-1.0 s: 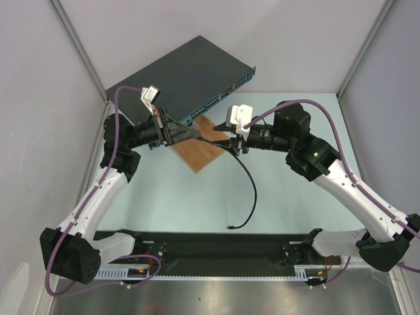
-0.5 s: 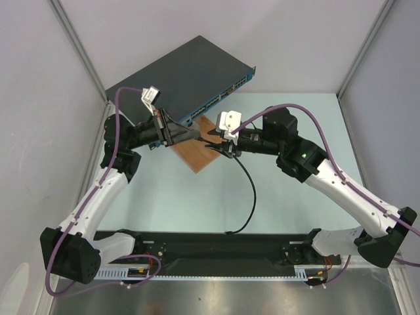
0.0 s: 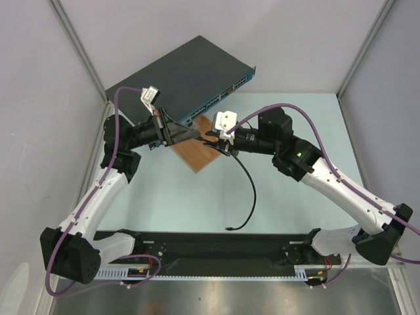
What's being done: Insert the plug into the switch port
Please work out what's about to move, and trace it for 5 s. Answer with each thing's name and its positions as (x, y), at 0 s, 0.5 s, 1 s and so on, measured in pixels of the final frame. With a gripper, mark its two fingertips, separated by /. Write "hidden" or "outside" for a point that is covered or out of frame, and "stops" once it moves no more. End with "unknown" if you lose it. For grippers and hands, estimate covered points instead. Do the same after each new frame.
black cable with plug: (248, 175) (251, 174) (248, 174) (237, 175) (231, 173) (229, 171) (227, 171) stops
robot's left gripper: (199, 132)/(199, 132) (180, 116)/(181, 115) (127, 115)/(134, 109) (138, 144)/(142, 132) (140, 135)/(142, 125) (147, 132)/(148, 125) stops
robot's right gripper: (203, 143)/(205, 135) (205, 140)/(205, 140) (208, 136)/(208, 136) (205, 137)/(205, 137) (200, 135)/(200, 135) (200, 130)/(200, 130) (201, 130)/(201, 130) (200, 131)/(200, 131) (199, 131)/(199, 131) (200, 130)/(200, 130) (200, 127)/(200, 127)

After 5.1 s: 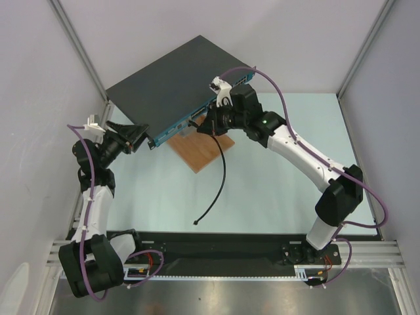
black cable with plug: (224, 170) (222, 170) (220, 169) (220, 170) (219, 170) (219, 170) (219, 169) (222, 170) (215, 166) (222, 167) (217, 165)
robot's left gripper: (148, 131)/(148, 125) (148, 131)/(147, 125) (147, 131)/(147, 124) (147, 131)/(147, 124) (146, 130)/(147, 123) (146, 130)/(147, 123) (146, 130)/(147, 123) (146, 130)/(147, 123) (144, 130)/(145, 123) (129, 134)/(132, 123) (98, 116)/(109, 104)
robot's right gripper: (199, 129)/(199, 129) (196, 129)/(196, 129) (194, 129)/(194, 129) (194, 130)/(194, 130) (193, 128)/(193, 128) (193, 130)/(193, 130) (192, 131)/(192, 131) (193, 131)/(193, 131) (192, 128)/(198, 126) (205, 117)/(221, 111) (244, 97)/(262, 93)

